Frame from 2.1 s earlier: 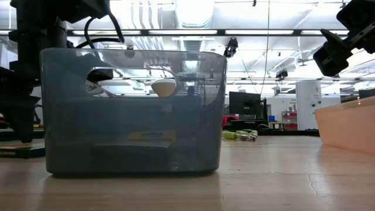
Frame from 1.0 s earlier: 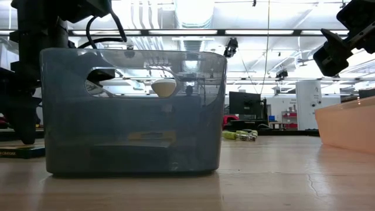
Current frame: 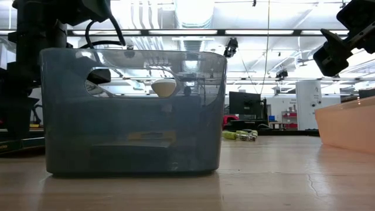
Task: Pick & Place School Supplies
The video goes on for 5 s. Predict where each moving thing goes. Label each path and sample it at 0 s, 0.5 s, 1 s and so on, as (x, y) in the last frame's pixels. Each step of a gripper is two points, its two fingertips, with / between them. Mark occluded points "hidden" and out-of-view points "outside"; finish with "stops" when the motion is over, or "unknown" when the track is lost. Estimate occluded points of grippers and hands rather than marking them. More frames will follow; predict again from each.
green and yellow crayon box: (21, 144) (20, 145) (17, 146) (14, 149) stops
robot's left gripper: (19, 140)/(60, 136) (13, 140)/(53, 138) (11, 140)/(53, 138) (5, 138)/(55, 137) outside/(47, 133) outside/(46, 127) outside/(48, 130) outside/(50, 130) outside/(48, 139) outside/(46, 142) outside/(46, 142)

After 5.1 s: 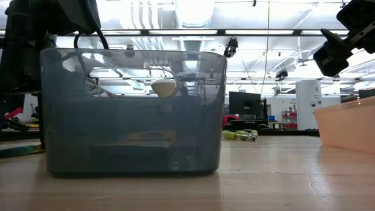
green and yellow crayon box: (13, 149) (13, 149) (14, 149) (14, 149) (14, 149) (50, 112) (128, 29) (135, 30) (133, 47) (131, 71) (137, 88)
robot's left gripper: outside/(46, 142) outside/(44, 142) outside/(44, 141) outside/(45, 141) (0, 145)/(48, 141) (36, 124)/(74, 116) (121, 46)/(145, 17) (127, 42)/(154, 14) (125, 57)/(158, 32) (121, 78)/(161, 55) (125, 97)/(170, 73)

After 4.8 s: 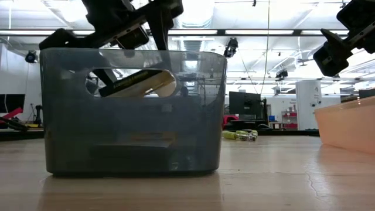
green and yellow crayon box: (138, 81) (135, 97) (138, 103) (140, 106) (141, 106) (142, 105) (142, 106) (144, 119) (148, 137) stops
translucent gray plastic bin: (133, 112) (123, 112) stops
robot's left gripper: (125, 89)/(167, 65) (118, 105)/(167, 82) (118, 104)/(168, 81) (118, 104)/(168, 81) (124, 102)/(173, 78) (130, 101)/(178, 75) (130, 103)/(176, 77) (123, 104)/(171, 80) (119, 106)/(173, 81) (134, 86)/(181, 57) (124, 50)/(159, 17)

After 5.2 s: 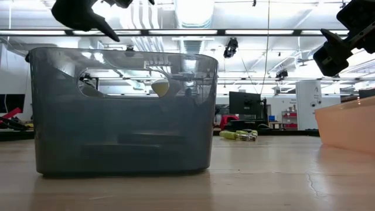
robot's left gripper: (119, 40)/(152, 4) (124, 35)/outside (111, 42)/(125, 6) (79, 26)/outside (15, 42)/outside outside outside outside outside outside outside

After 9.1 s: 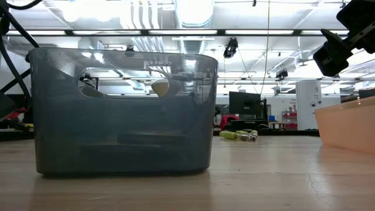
robot's left gripper: outside outside outside (78, 76)/(79, 49) outside (132, 10)/outside outside/(1, 39) outside outside outside outside

